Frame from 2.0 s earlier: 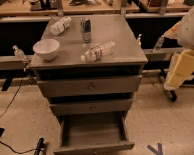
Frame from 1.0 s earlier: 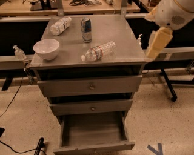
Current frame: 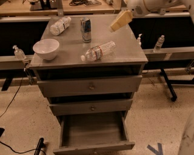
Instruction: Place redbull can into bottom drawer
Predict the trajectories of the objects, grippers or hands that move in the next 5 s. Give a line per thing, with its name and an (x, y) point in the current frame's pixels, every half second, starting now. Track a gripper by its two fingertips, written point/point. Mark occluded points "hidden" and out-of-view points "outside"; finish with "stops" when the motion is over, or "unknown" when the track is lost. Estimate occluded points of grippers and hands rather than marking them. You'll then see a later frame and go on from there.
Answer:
redbull can: (86, 30) (86, 30) (86, 30) (86, 30) (86, 30) (86, 30) (86, 30) (87, 28) (92, 23) (96, 17) (97, 18)
robot gripper with yellow fingers: (111, 30)/(121, 2) (105, 22)/(114, 0) (97, 23)/(111, 1) (86, 25)/(106, 4) (81, 27)/(102, 9) (78, 27)/(96, 13) (78, 25)/(88, 16) (78, 21)/(82, 16) (83, 16)/(87, 11) (87, 10)/(92, 5) (88, 12)/(92, 5)

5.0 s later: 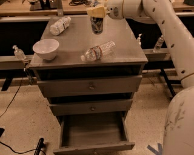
redbull can: (97, 18) (94, 21) (87, 25) (87, 40) (87, 63) (88, 80) (89, 97) (91, 99) (96, 105) (97, 109) (97, 112)
robot gripper with yellow fingers: (88, 12)/(92, 5) (85, 14)/(89, 8) (79, 17)/(82, 11) (78, 32)/(80, 25) (77, 57)/(79, 49) (79, 76)/(82, 67) (82, 94)/(84, 85) (84, 97)/(85, 88) (89, 104)/(91, 95) (91, 109)/(93, 101) (91, 112)/(93, 105)

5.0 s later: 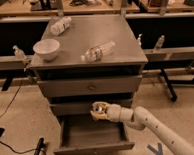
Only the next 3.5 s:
redbull can: (97, 112) (100, 118) (109, 128) (109, 129) (109, 130) (108, 131) stops
robot gripper with yellow fingers: (91, 112)/(93, 105) (94, 118)/(96, 110) (104, 129)/(104, 122) (104, 130)/(104, 123) (104, 131)/(105, 124) (104, 131)/(105, 125) (103, 131)/(104, 125) (102, 133)/(104, 123)

